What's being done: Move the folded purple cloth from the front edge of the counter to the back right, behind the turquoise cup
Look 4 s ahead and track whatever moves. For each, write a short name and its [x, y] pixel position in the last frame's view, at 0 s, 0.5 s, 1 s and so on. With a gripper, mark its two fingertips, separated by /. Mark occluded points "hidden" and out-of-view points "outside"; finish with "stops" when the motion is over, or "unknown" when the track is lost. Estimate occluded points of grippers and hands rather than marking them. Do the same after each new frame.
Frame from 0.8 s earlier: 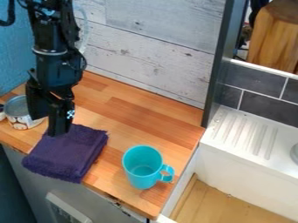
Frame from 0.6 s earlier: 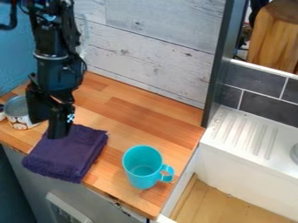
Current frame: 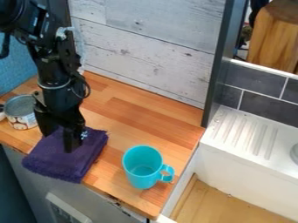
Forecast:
folded purple cloth: [66, 151] [72, 149] [99, 137] [127, 125] [152, 118] [155, 119] [140, 121] stops
black robot gripper: [48, 135]/[70, 151] [51, 143]/[77, 156] [80, 132]/[105, 143] [110, 120]/[133, 130] [136, 113]/[158, 121] [140, 113]/[162, 123] [120, 113]/[141, 122] [64, 114]/[86, 126] [30, 115]/[53, 129]

